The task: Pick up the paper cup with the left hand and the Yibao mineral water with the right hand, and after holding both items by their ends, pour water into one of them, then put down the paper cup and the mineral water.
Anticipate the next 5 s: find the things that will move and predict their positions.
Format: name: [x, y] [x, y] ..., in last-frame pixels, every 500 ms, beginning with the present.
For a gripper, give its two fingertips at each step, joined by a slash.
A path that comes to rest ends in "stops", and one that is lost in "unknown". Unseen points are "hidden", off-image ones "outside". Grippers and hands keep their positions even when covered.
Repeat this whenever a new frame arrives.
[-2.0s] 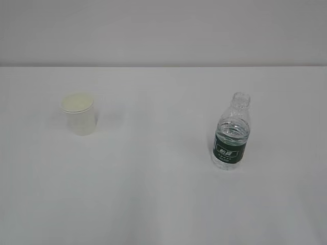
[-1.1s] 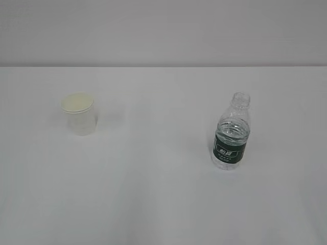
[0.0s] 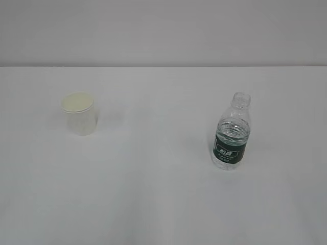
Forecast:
robot's right gripper: outside outside outside outside outside outside outside [312, 153]/outside [293, 152]/[325, 131] [267, 178]/[290, 157] [265, 176]/[288, 155]

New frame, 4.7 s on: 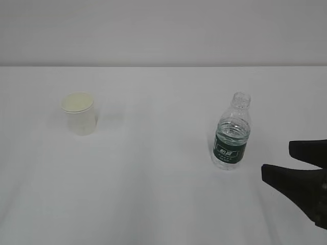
robot's right gripper: [266, 177]/[289, 155] [265, 176]/[288, 155] [265, 176]/[287, 155] [266, 179]/[289, 158] [305, 159]/outside outside outside [318, 120]/outside [284, 143]/[312, 134] [270, 161]/[296, 152] [261, 176]/[284, 169]

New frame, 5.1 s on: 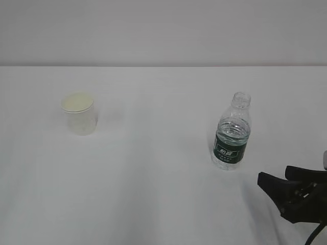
robot's right gripper: [261, 179]/[283, 172] [260, 179]/[283, 172] [259, 179]/[284, 167] [256, 172]/[282, 152] [255, 167]/[280, 145] [253, 162]/[279, 141] [244, 163]/[268, 144] [240, 154]/[263, 140] [232, 158]/[254, 145] [226, 160]/[246, 146] [222, 154]/[241, 140]

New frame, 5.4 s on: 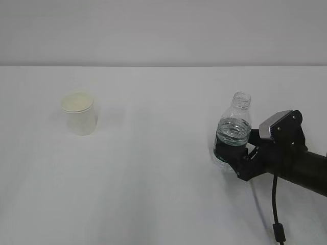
clear water bottle with green label: [232, 133] [232, 133] [232, 133] [233, 133] [233, 132] [232, 133] [232, 129] [238, 111] [249, 89] [262, 70] [268, 64]
robot's right gripper: [219, 148]/[238, 134] [215, 150]/[233, 138] [212, 148]/[229, 136] [212, 149]/[227, 137] [212, 149]/[224, 139] [212, 149]/[223, 140] [212, 149]/[223, 139] [219, 131]/[231, 120] [228, 112]/[241, 101] [236, 96]/[251, 85] [247, 87]/[263, 76]

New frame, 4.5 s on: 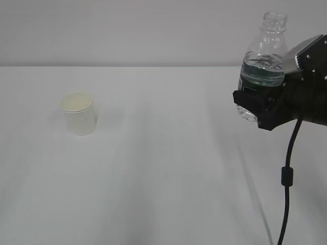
clear water bottle with green label: [262, 69] [269, 64] [275, 60] [278, 58] stops
robot's left gripper: outside outside outside outside outside outside outside/[11, 133] outside/[7, 144] outside/[11, 166] outside/[12, 157] outside/[31, 169]
robot's right gripper: [237, 95]/[251, 84] [247, 87]/[263, 76] stops

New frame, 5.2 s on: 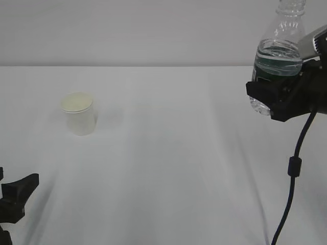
robot's left gripper: [5, 173]/[34, 178] [9, 170]/[36, 174] [28, 146]/[54, 150] [46, 144]/[71, 149] [53, 143]/[78, 147] [53, 142]/[78, 146] [57, 142]/[85, 146] [63, 132]/[90, 136] [68, 136]/[93, 140] [69, 128]/[93, 130] [70, 131]/[93, 133]

